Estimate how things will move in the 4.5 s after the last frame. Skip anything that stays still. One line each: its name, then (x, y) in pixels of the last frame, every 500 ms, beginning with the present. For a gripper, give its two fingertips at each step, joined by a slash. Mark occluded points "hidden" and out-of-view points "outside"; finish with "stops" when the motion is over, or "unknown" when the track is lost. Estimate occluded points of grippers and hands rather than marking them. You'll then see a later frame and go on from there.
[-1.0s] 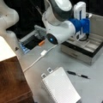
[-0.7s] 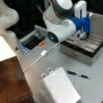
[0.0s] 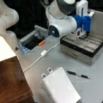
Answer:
grey jewelry box lid: (92, 21) (92, 21) (93, 20) stops
gripper: (89, 18)/(89, 13) (88, 20)/(90, 8) (88, 17)/(90, 4) (88, 15)/(89, 3) (84, 15)/(86, 2) (78, 19)/(82, 6) (72, 25)/(80, 12) (65, 32)/(74, 22) (62, 41)/(71, 33) (61, 45)/(70, 38)

